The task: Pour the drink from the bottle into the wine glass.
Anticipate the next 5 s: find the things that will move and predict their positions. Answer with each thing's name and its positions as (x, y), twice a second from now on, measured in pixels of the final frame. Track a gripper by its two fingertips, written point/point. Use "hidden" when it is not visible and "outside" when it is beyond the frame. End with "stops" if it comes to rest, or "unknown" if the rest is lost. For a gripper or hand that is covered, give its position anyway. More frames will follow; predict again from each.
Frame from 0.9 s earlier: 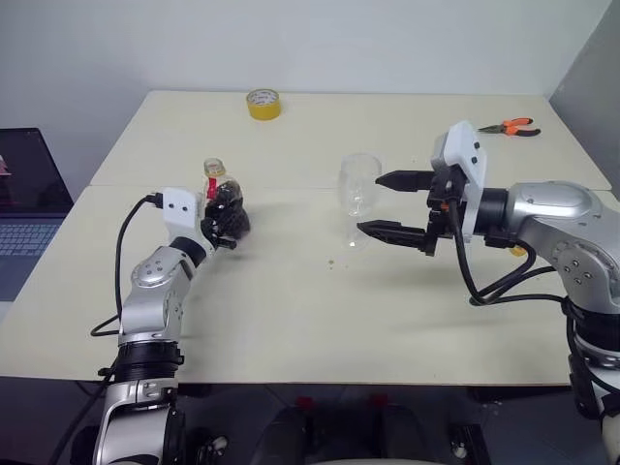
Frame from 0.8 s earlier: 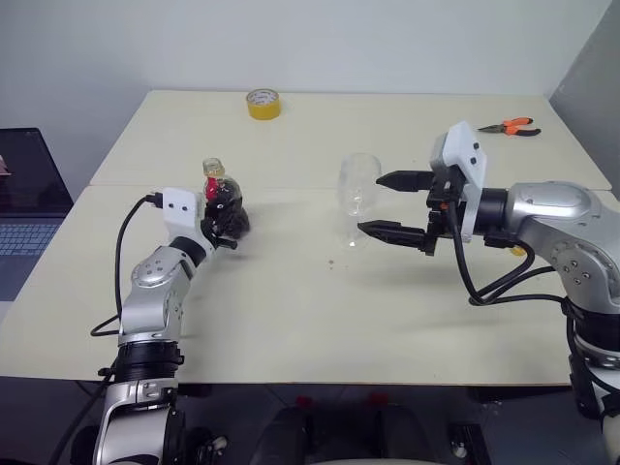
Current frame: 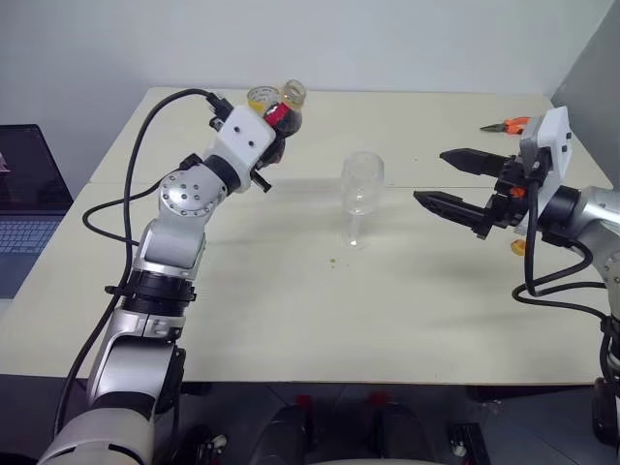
plastic drink bottle with red label: (277, 124) (301, 124) (317, 126) (322, 129) (319, 128) (315, 126) (315, 128) (315, 129) (313, 121) (313, 112) (313, 109)
left gripper: (263, 119)/(285, 139) (287, 114)/(301, 137) (309, 115)/(310, 139) (319, 116)/(312, 139) (322, 113)/(310, 137) (321, 110)/(306, 135) (321, 113)/(306, 137) (321, 115)/(305, 139) (318, 108)/(303, 131) (315, 101)/(302, 123) (315, 99)/(301, 121)
right gripper: (439, 155)/(414, 194) (439, 164)/(412, 201) (440, 166)/(411, 204) (441, 168)/(412, 205) stops

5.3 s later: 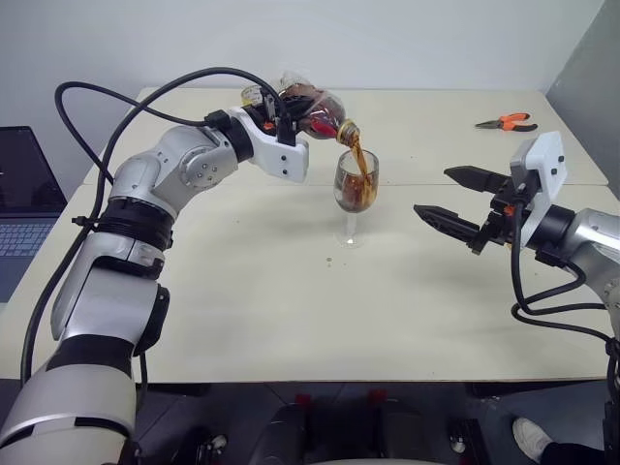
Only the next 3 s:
plastic drink bottle with red label: (313, 108) (313, 108) (304, 105) (262, 108) (204, 177) (201, 190) (201, 190)
left gripper: (315, 100)/(300, 121) (314, 100)/(300, 121) (303, 94)/(296, 118) (247, 108)/(276, 117) (188, 177)/(218, 177) (182, 192)/(216, 193) (177, 203)/(222, 206)
right gripper: (443, 171)/(413, 207) (443, 171)/(413, 207) (442, 172)/(412, 207) (435, 171)/(405, 207) (421, 171)/(394, 208) (414, 171)/(389, 209) (412, 171)/(387, 210)

